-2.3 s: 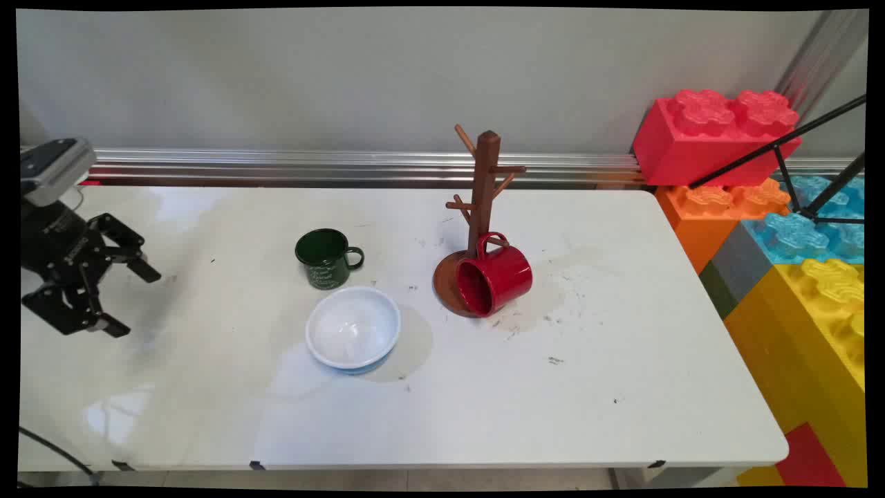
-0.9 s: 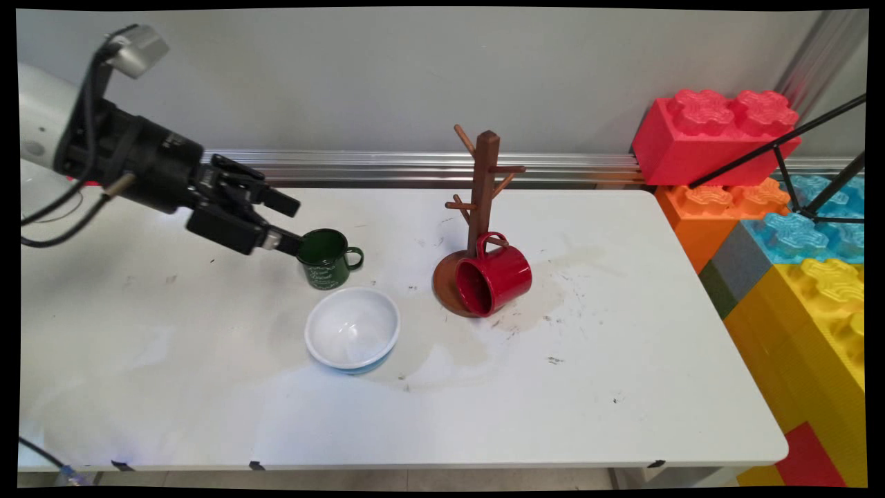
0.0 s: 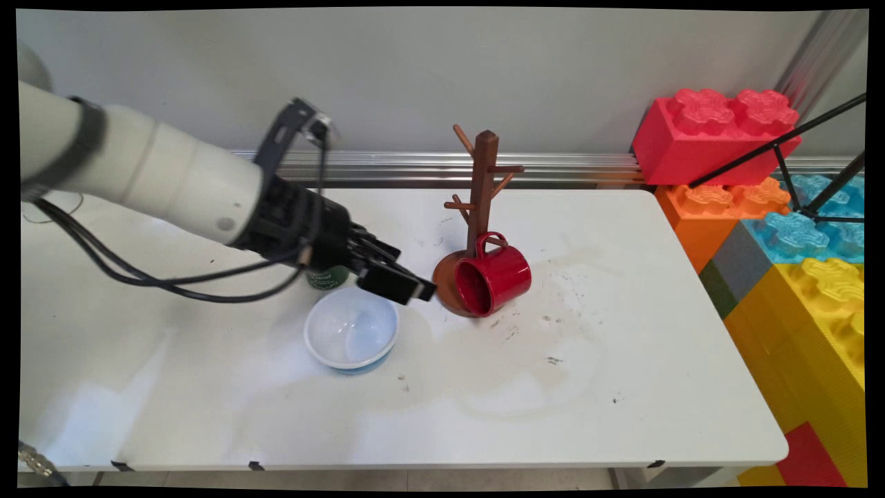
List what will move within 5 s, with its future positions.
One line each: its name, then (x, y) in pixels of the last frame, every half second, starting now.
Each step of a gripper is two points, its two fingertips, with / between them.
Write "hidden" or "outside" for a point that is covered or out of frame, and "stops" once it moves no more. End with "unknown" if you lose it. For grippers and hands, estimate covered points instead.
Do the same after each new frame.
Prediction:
black two-finger gripper: (431, 292)/(398, 256) (458, 297)/(423, 262) (484, 303)/(449, 268) (507, 307)/(471, 273) (519, 307)/(481, 273) (530, 307)/(492, 274) (534, 304)/(495, 272) (536, 301)/(497, 270) (532, 295)/(503, 273) (519, 294)/(509, 285) (516, 294)/(510, 289)

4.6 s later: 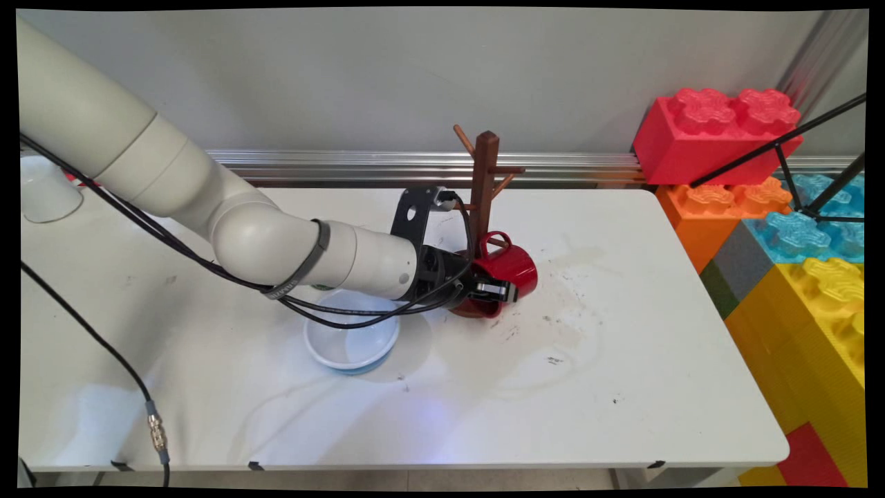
red mug: (499, 278) (501, 279) (509, 273) (517, 282) (527, 287) (514, 285) (490, 278) (465, 269) (440, 260) (439, 271) (432, 286)
black two-finger gripper: (516, 293)/(510, 288) (516, 294)/(511, 289) (524, 289)/(519, 283) (532, 298)/(526, 292) (540, 307)/(534, 302) (523, 310)/(518, 303) (494, 306)/(491, 299) (463, 301)/(462, 294) (431, 296)/(433, 289) (428, 306)/(429, 300) (422, 322)/(422, 315)

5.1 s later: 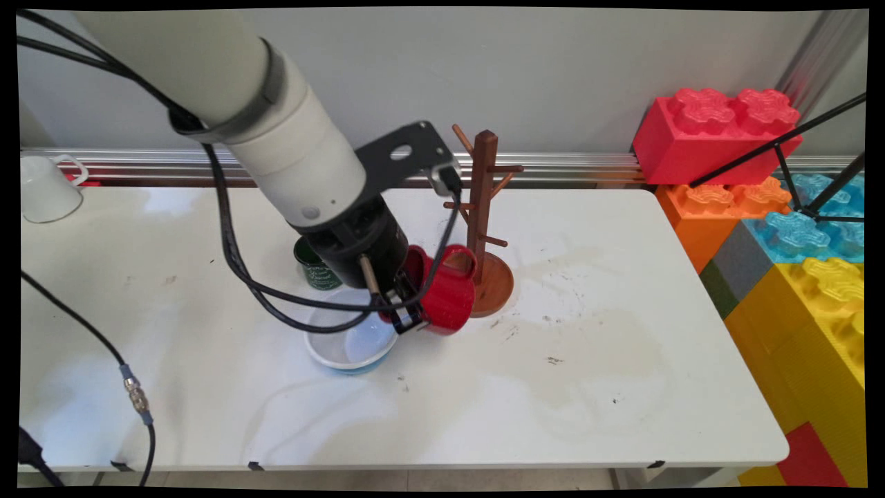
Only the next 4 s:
red mug: (430, 289) (427, 316) (425, 332) (431, 338) (442, 341) (442, 350) (442, 358) stops
black two-finger gripper: (420, 325)/(420, 318) (422, 348)/(421, 341) (431, 362)/(429, 356) (443, 367)/(439, 360) (453, 372)/(449, 365) (455, 381)/(451, 374) (455, 389)/(450, 380) (460, 399)/(441, 371) (470, 411)/(427, 351)

